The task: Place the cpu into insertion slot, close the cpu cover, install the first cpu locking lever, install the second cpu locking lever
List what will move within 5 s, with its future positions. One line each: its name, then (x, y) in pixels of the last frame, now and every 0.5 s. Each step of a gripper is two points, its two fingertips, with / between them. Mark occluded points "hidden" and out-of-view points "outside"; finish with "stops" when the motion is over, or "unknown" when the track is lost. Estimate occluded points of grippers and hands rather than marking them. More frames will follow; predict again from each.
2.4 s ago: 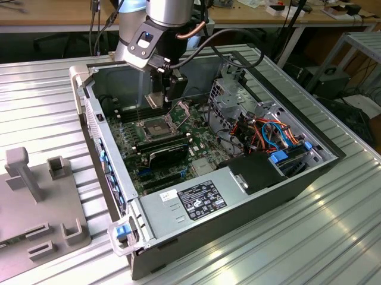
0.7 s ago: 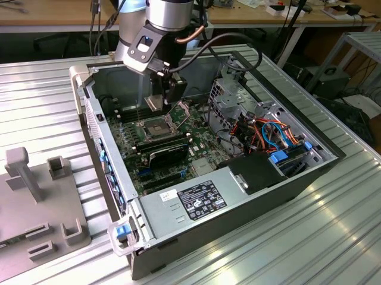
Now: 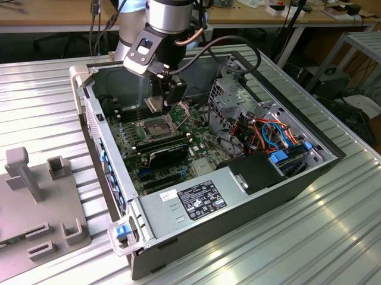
silver square CPU chip: (156, 103) (156, 104) (156, 105) (156, 106) (156, 107) (156, 108) (155, 109) stops
gripper: (166, 110)/(157, 98) (166, 111)/(157, 99) (166, 112)/(157, 100) (165, 113)/(157, 101) (165, 114)/(157, 101) (165, 115)/(157, 102) (165, 116)/(156, 103) stops

